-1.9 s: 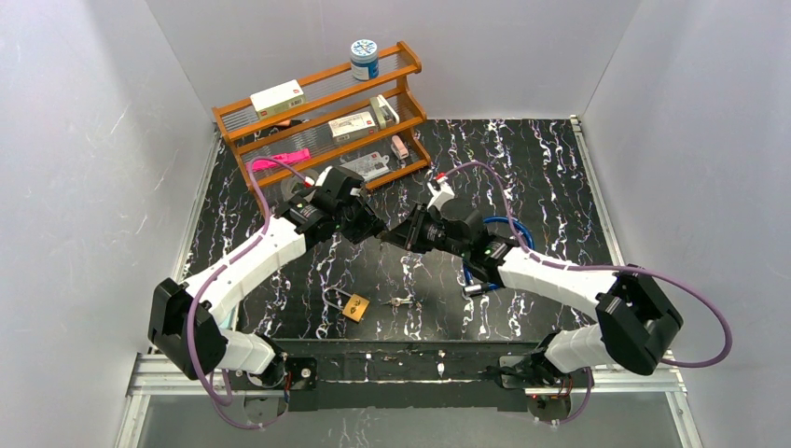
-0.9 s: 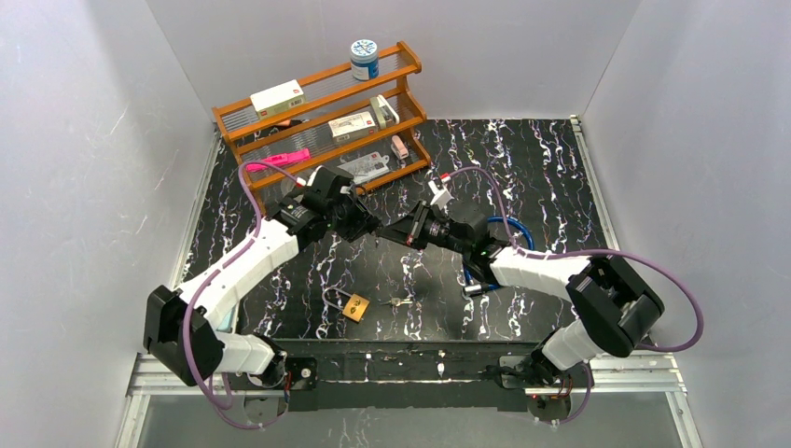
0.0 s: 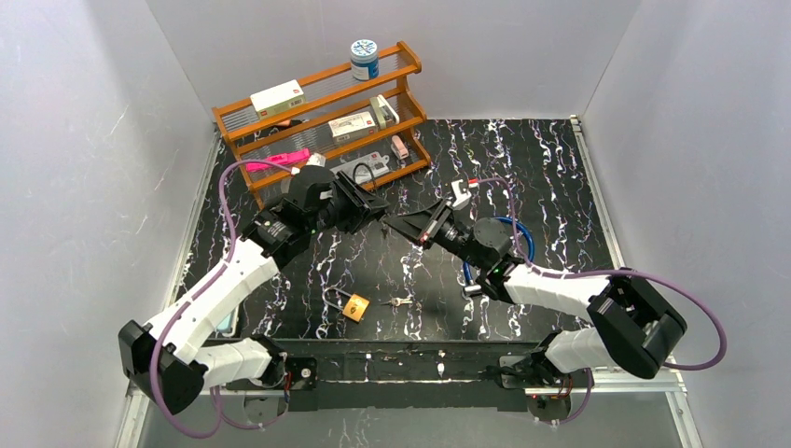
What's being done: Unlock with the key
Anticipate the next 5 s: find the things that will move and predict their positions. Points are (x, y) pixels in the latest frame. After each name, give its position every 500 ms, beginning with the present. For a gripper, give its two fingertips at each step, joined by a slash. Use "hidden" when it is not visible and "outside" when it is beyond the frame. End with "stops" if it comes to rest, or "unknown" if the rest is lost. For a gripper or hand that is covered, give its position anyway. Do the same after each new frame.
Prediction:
thin black cable lock: (367, 189) (376, 161) (370, 151) (387, 155) (409, 189) (414, 200) (409, 181) (404, 162) (410, 167) (425, 186) (440, 185)
robot's left gripper: (383, 211)/(388, 204) (392, 185)/(395, 178) (386, 180)/(390, 174) (389, 184)/(396, 187) (408, 199)/(412, 210) (410, 211)/(412, 224) (403, 187)/(408, 196) (402, 186)/(407, 194) (401, 195)/(406, 203) (394, 217)/(400, 224) (398, 222)/(406, 225)
robot's right gripper: (388, 218)/(388, 218) (398, 196)/(398, 196) (415, 201)/(405, 214) (433, 191)/(448, 191) (424, 191)/(442, 174) (420, 203)/(433, 183) (419, 209)/(432, 190) (406, 183)/(415, 173) (406, 167)/(409, 164) (449, 158)/(468, 154) (499, 173)/(522, 180)

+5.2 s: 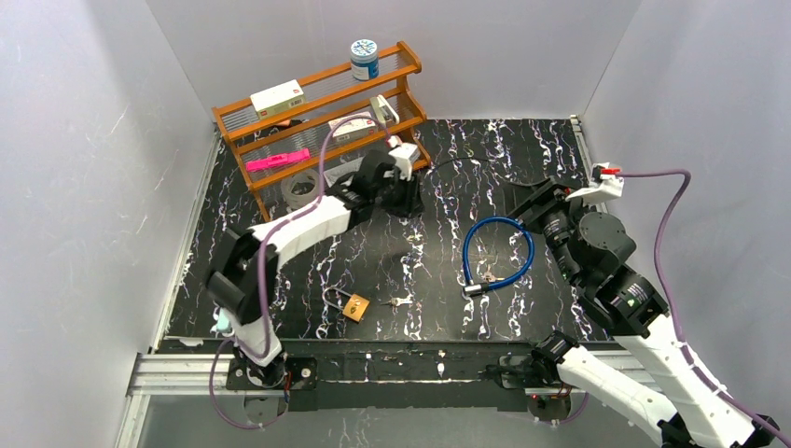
thin black cable lock: (447, 176) (468, 184) stops
robot's left gripper: (418, 206)/(426, 208) (443, 206)/(451, 207) (415, 190)/(446, 197) (332, 227)/(368, 227) (301, 257)/(337, 249) (298, 259)/(334, 251) (295, 260)/(332, 251) (302, 268)/(338, 258) (308, 272)/(342, 262) stops
robot's right gripper: (502, 182)/(525, 189) (503, 195)/(524, 205) (489, 217)/(513, 228) (430, 266)/(449, 267) (387, 303)/(403, 292) (387, 308)/(398, 293) (391, 301)/(394, 297) (389, 289)/(406, 279) (406, 297)/(417, 295) (402, 299)/(410, 298) (404, 297)/(405, 297)

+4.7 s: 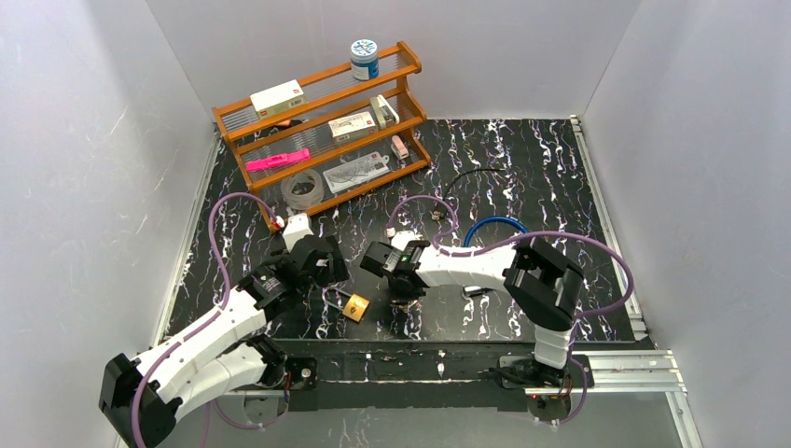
small silver keys: (404, 303) (405, 300) (404, 277) hidden hidden hidden (405, 255) (409, 252) (414, 248) (415, 249) (415, 256)
robot's left gripper: (311, 275)/(344, 264) (322, 273)/(353, 264) (354, 260)/(381, 253) (391, 246)/(399, 243) (397, 247)/(400, 247) (396, 249)/(396, 249) (399, 246)/(399, 246) (415, 235)/(415, 235) (418, 232)/(418, 232) (419, 231)/(419, 231) (401, 216)/(417, 214)
robot's right gripper: (404, 299)/(405, 299) (405, 286)/(406, 286) (398, 256)/(399, 256) (396, 254)/(397, 253) (395, 255)/(396, 255) (391, 256)/(395, 253) (397, 255)/(415, 247) (405, 255)/(413, 251) (414, 252)/(418, 247) (416, 247)/(417, 247) (418, 247)/(418, 247)

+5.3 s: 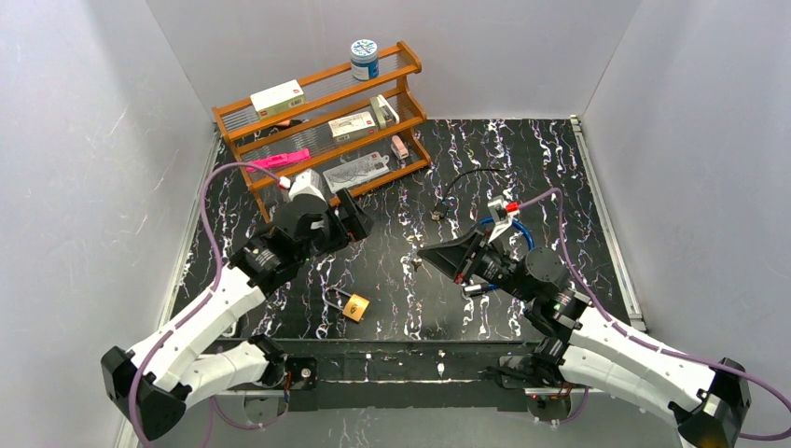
brass padlock: (349, 304) (349, 304) (351, 304) (357, 301) (360, 302) (361, 305) (375, 301) (384, 274) (387, 261) stops
small silver keys: (417, 260) (423, 268) (427, 273) (431, 279) (431, 285) (431, 287) (427, 291) (413, 294) (406, 289) stops
robot's left gripper: (345, 234)/(374, 219) (325, 290)/(355, 269) (338, 314)/(367, 293) (352, 303)/(371, 298) (348, 304)/(373, 299) (354, 310)/(373, 306) (364, 308)/(383, 305) (383, 276)/(400, 270) (388, 263)/(404, 253) stops
robot's right gripper: (420, 249)/(420, 249) (424, 256)/(424, 256) (431, 265)/(431, 265) (433, 268)/(433, 268) (434, 275)/(434, 275) (433, 277)/(433, 277) (430, 280)/(430, 280) (413, 289)/(413, 289) (406, 285)/(406, 285) (403, 277)/(403, 277) (402, 277)/(402, 277)

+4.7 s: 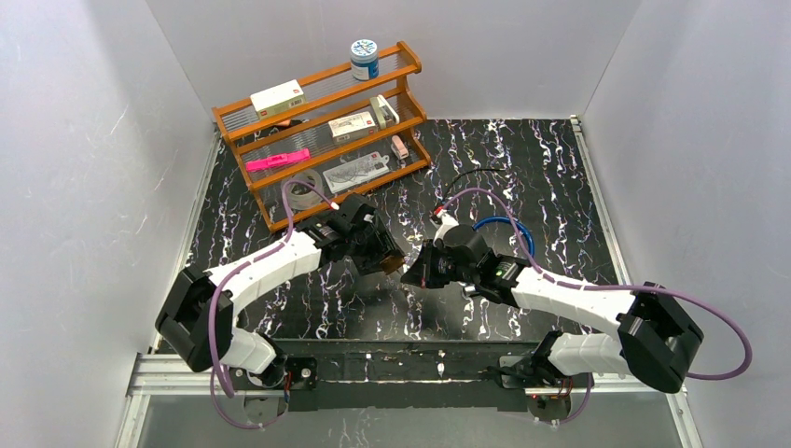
brass padlock: (388, 260) (388, 259) (390, 257) (390, 257) (389, 255) (386, 250) (385, 242) (391, 222) (396, 202) (397, 194) (396, 192)
small silver keys: (402, 285) (402, 283) (402, 281) (402, 279) (400, 274) (395, 266) (397, 257) (400, 247) (402, 237) (404, 233) (406, 232)
robot's left gripper: (389, 266)/(404, 255) (390, 266)/(404, 254) (391, 265)/(404, 253) (391, 263)/(404, 251) (393, 263)/(405, 250) (387, 257)/(399, 243) (391, 248)/(403, 236) (393, 241)/(412, 221) (395, 224)/(408, 210) (405, 209)/(406, 204) (404, 207)/(405, 205)
robot's right gripper: (403, 278)/(403, 278) (402, 276)/(402, 276) (403, 275)/(403, 275) (402, 272)/(402, 272) (400, 267)/(400, 267) (392, 255)/(392, 255) (396, 250)/(396, 250) (398, 238)/(398, 238) (403, 226)/(403, 226) (406, 220)/(406, 220) (404, 218)/(406, 217)

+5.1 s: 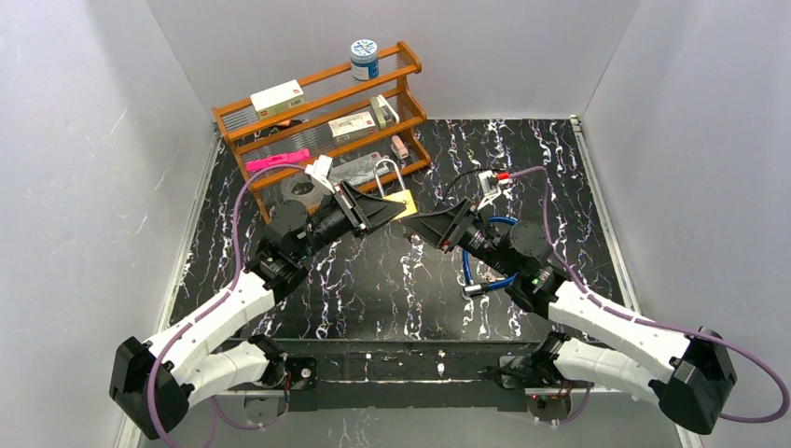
brass padlock: (395, 192) (396, 187) (394, 166) (395, 140) (395, 154) (401, 204) (388, 220) (396, 238) (396, 245) (370, 242) (353, 244)
small silver keys: (407, 231) (403, 227) (400, 207) (396, 182) (394, 195) (388, 240) (376, 250) (390, 264) (394, 263) (368, 260) (352, 261)
robot's left gripper: (404, 206)/(405, 205) (404, 206)/(405, 205) (401, 184)/(401, 183) (398, 156)/(395, 154) (394, 161)/(393, 160) (401, 210)/(404, 211) (386, 226)/(389, 228) (400, 249)/(403, 248) (400, 248)/(403, 247) (369, 245)/(372, 243) (329, 248)/(349, 234)
robot's right gripper: (404, 218)/(406, 218) (408, 221)/(408, 221) (403, 200)/(403, 200) (400, 177)/(400, 177) (410, 191)/(403, 193) (420, 183)/(436, 188) (424, 195)/(448, 202) (434, 209)/(457, 218) (434, 216)/(455, 226) (434, 222)/(456, 231) (439, 240)/(463, 249)

